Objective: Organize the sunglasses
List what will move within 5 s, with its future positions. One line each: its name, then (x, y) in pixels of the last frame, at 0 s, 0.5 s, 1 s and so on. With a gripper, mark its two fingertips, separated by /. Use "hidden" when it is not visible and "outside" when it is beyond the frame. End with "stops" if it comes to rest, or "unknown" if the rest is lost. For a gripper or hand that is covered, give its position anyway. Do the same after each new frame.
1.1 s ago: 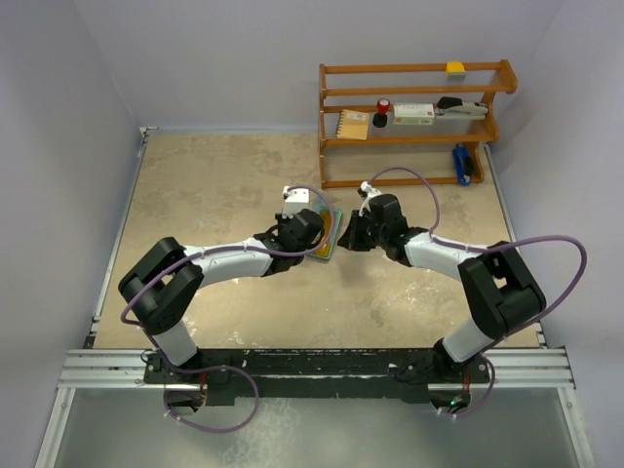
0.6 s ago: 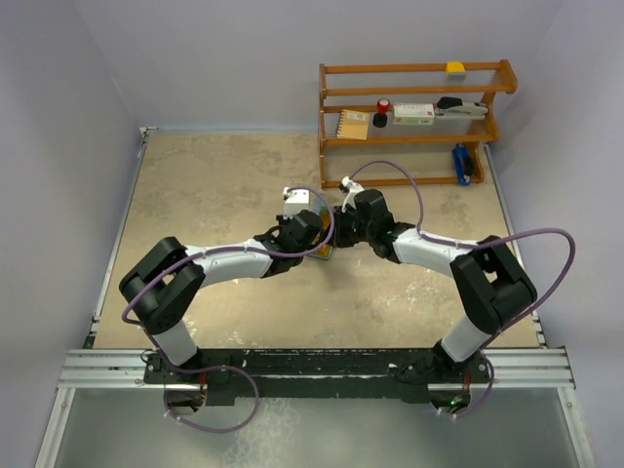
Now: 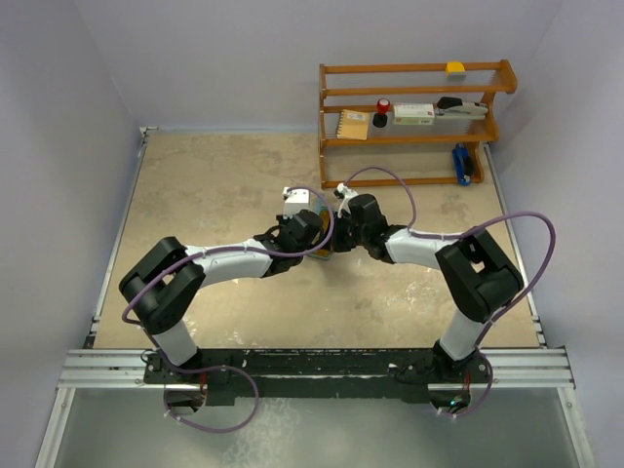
robot's left gripper: (297, 230)/(299, 230) (298, 230)/(299, 230) (297, 230)/(299, 230) (297, 230)/(300, 230) (293, 219)/(301, 220) (306, 214)/(310, 214) (313, 214)/(316, 214) (319, 214)/(320, 215) (324, 226)/(325, 226) (314, 224)/(320, 225) (298, 210)/(318, 212)
robot's right gripper: (318, 245)/(318, 245) (318, 246)/(318, 246) (321, 234)/(321, 234) (342, 241)/(342, 241) (342, 244)/(342, 244) (339, 239)/(339, 239) (338, 239)/(338, 239) (337, 239)/(337, 239) (337, 238)/(337, 238) (339, 237)/(339, 237) (350, 222)/(354, 222)

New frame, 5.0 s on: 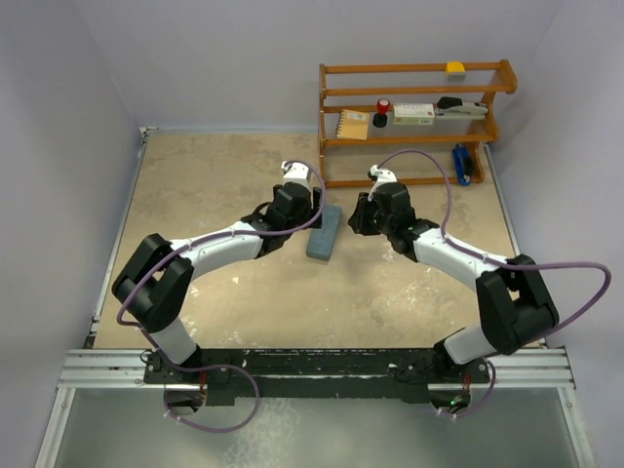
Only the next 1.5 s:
robot's left gripper: (296, 210)/(319, 212) (287, 206)/(320, 209) (280, 207)/(314, 208) (278, 207)/(313, 207)
robot's right gripper: (350, 221)/(355, 221) (347, 225)/(369, 224) (349, 227)/(378, 224) (352, 229)/(380, 227)

